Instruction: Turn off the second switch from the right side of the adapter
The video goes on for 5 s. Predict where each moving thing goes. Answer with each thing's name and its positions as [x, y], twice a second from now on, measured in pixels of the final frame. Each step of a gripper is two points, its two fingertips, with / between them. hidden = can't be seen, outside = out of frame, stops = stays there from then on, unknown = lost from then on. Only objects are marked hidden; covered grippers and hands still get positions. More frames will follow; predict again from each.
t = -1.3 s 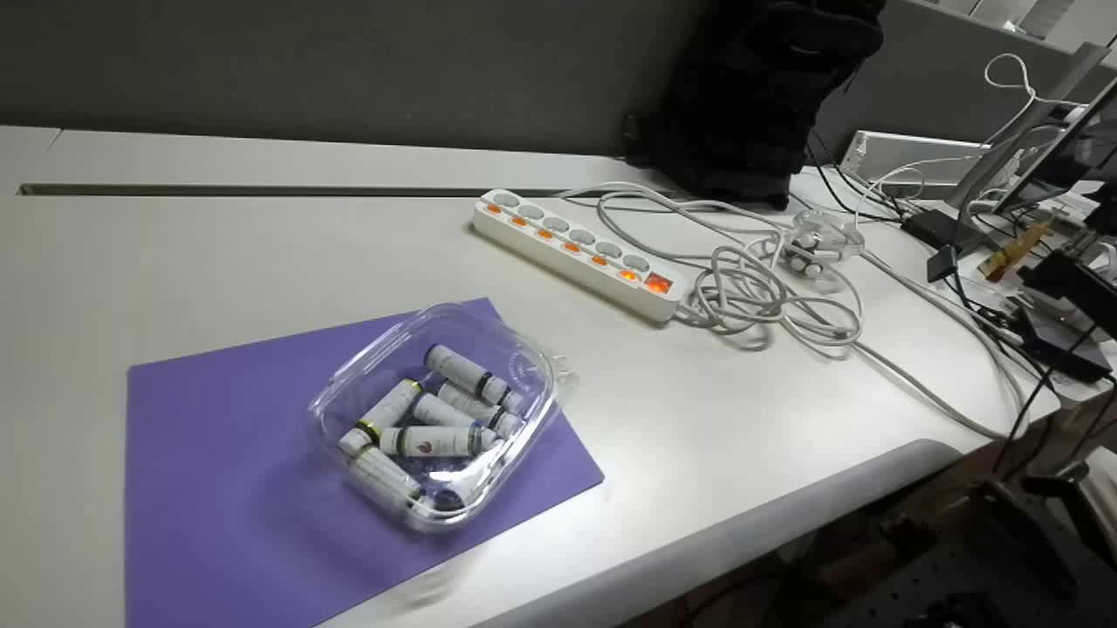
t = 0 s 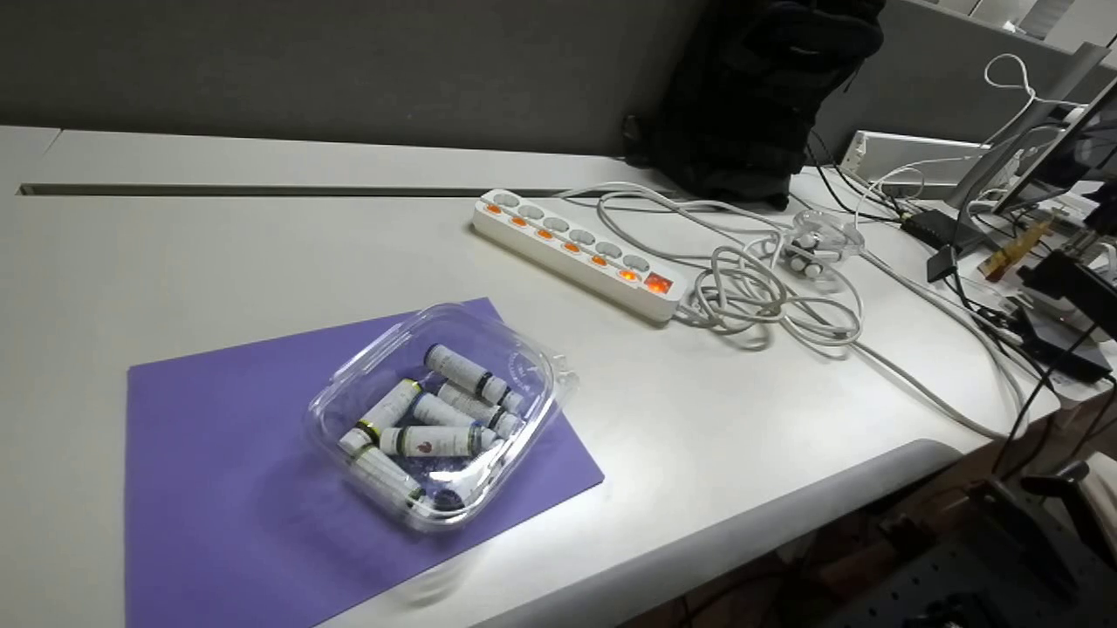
black robot gripper: outside [768, 59]/[883, 82] [724, 129]/[824, 147] [664, 160]/[745, 168] [654, 181]/[732, 185] [649, 202]/[724, 202] [646, 238]/[697, 238] [637, 257]/[656, 259] [633, 262]/[640, 264] [637, 267]/[644, 269] [636, 274]/[642, 276]

